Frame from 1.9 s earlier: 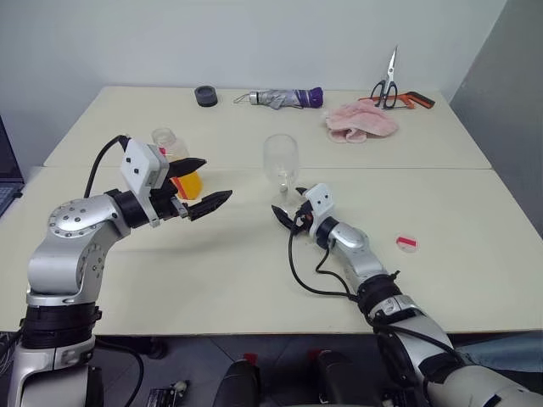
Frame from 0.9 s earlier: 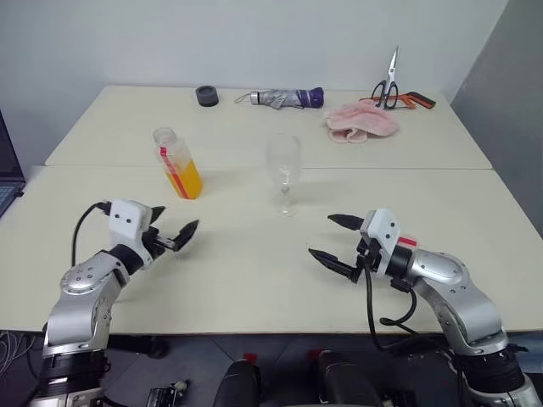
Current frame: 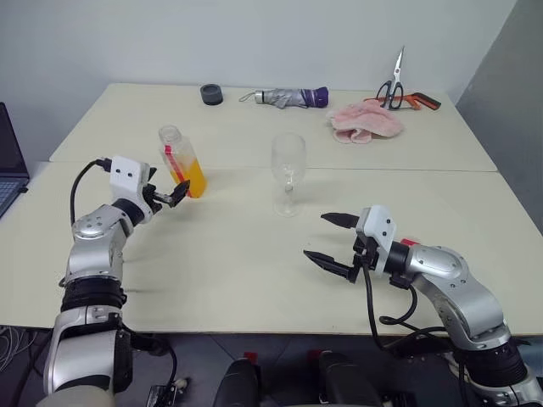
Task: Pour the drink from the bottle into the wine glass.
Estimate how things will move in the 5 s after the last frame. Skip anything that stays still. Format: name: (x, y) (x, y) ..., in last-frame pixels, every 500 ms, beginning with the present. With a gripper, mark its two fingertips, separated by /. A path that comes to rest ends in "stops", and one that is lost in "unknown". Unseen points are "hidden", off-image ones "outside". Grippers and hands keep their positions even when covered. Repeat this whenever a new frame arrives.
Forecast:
clear bottle of orange drink: (180, 165) (182, 163) (190, 156) (212, 142) (241, 122) (251, 118) (257, 115) (256, 110) (255, 105) (255, 102) (256, 99)
left gripper: (156, 168)/(189, 181) (165, 160)/(196, 171) (174, 152)/(202, 161) (196, 139)/(221, 147) (230, 113)/(250, 131) (244, 108)/(253, 132) (254, 103)/(256, 132) (254, 98)/(255, 127) (254, 93)/(253, 123) (254, 90)/(252, 120) (253, 85)/(252, 116)
right gripper: (303, 251)/(321, 215) (299, 239)/(318, 205) (299, 231)/(318, 198) (301, 213)/(325, 181) (302, 185)/(332, 156) (298, 183)/(328, 155) (295, 182)/(325, 153) (294, 185)/(324, 157) (294, 187)/(322, 160) stops

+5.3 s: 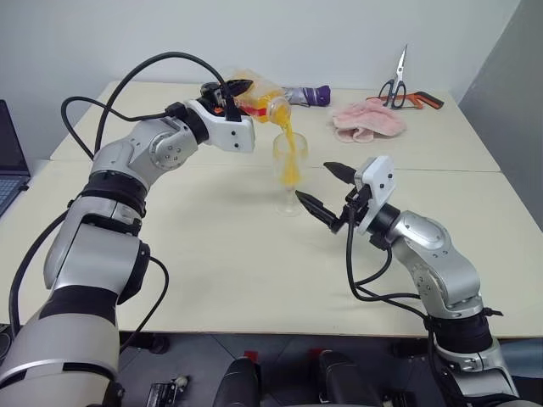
clear bottle of orange drink: (256, 96) (254, 90) (254, 90) (253, 88) (251, 87) (252, 90) (255, 96) (211, 112) (176, 157) (172, 171) (172, 171)
left gripper: (253, 81)/(252, 113) (252, 76)/(251, 108) (252, 75)/(250, 108) (252, 74)/(249, 106) (251, 73)/(248, 106) (251, 76)/(249, 108) (250, 82)/(254, 112) (197, 108)/(223, 119) (160, 157)/(188, 160) (156, 171)/(187, 175) (151, 177)/(191, 184)
right gripper: (295, 191)/(323, 164) (297, 192)/(325, 165) (299, 192)/(327, 166) (300, 193)/(327, 167) (299, 194)/(327, 168) (299, 194)/(326, 169) (299, 195)/(326, 169) (289, 209)/(314, 178) (278, 224)/(298, 189) (273, 219)/(294, 186) (277, 219)/(298, 187)

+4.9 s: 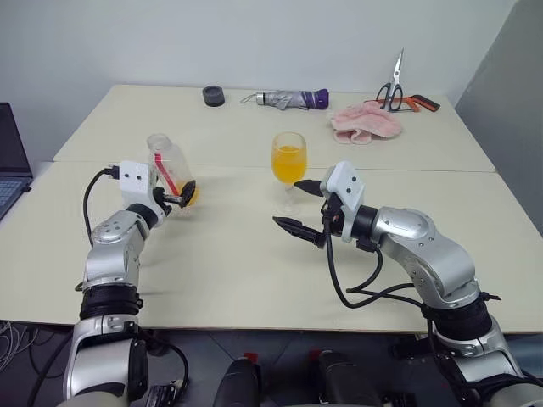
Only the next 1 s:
left gripper: (155, 173)/(194, 181) (136, 192)/(176, 196) (137, 209)/(179, 210)
right gripper: (272, 217)/(294, 184) (295, 229)/(318, 200) (339, 213)/(371, 201)

